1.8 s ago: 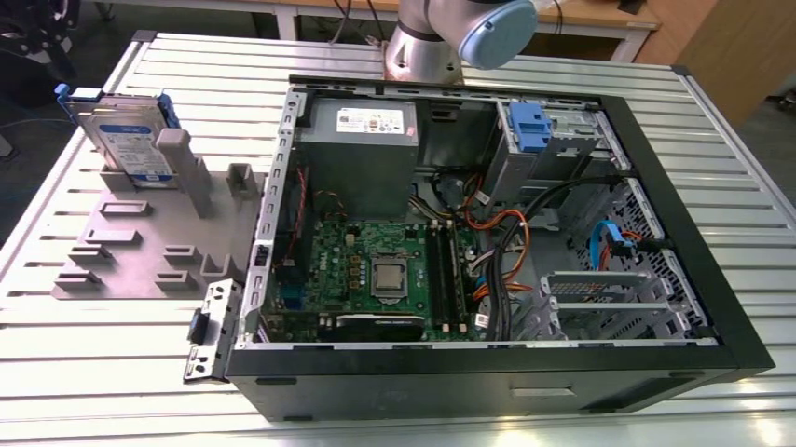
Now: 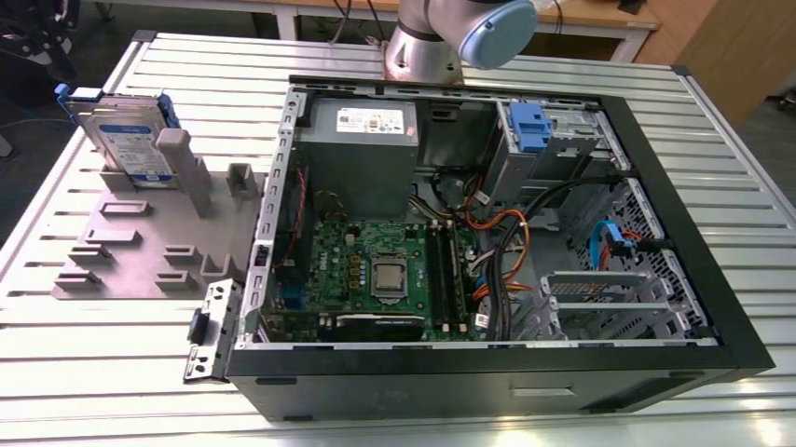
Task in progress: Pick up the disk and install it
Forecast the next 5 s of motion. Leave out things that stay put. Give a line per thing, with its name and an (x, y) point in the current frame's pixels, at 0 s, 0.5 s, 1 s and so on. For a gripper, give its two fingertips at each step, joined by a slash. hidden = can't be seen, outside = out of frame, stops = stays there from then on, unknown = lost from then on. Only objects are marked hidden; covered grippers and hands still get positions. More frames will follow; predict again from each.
gripper: (73, 81)/(72, 81) (73, 82)/(72, 82) (74, 84)/(73, 84) (79, 85)/(79, 86) (87, 82)/(75, 93) (90, 80)/(74, 100) (92, 84)/(76, 106) (91, 87)/(76, 108) (92, 86)/(76, 112) (94, 86)/(80, 112) (96, 87)/(83, 113)

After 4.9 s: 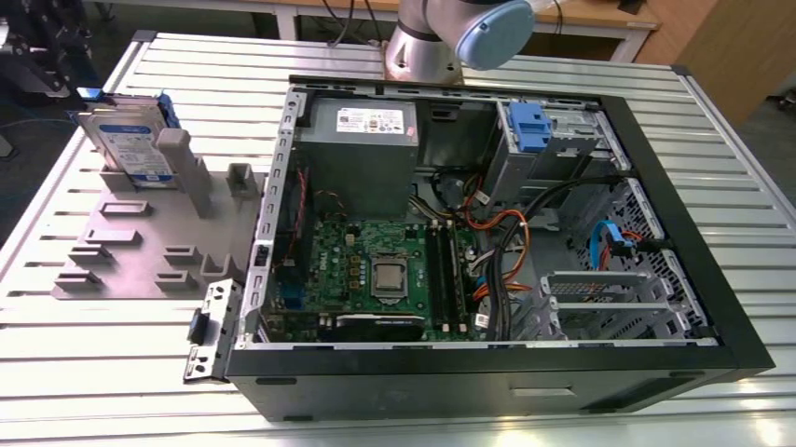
gripper: (97, 87)/(83, 112) (97, 91)/(83, 117) (101, 97)/(88, 123) (104, 100)/(92, 126) (105, 101)/(92, 126) (105, 101)/(92, 127) (105, 103)/(92, 129) (107, 106)/(95, 131) stops

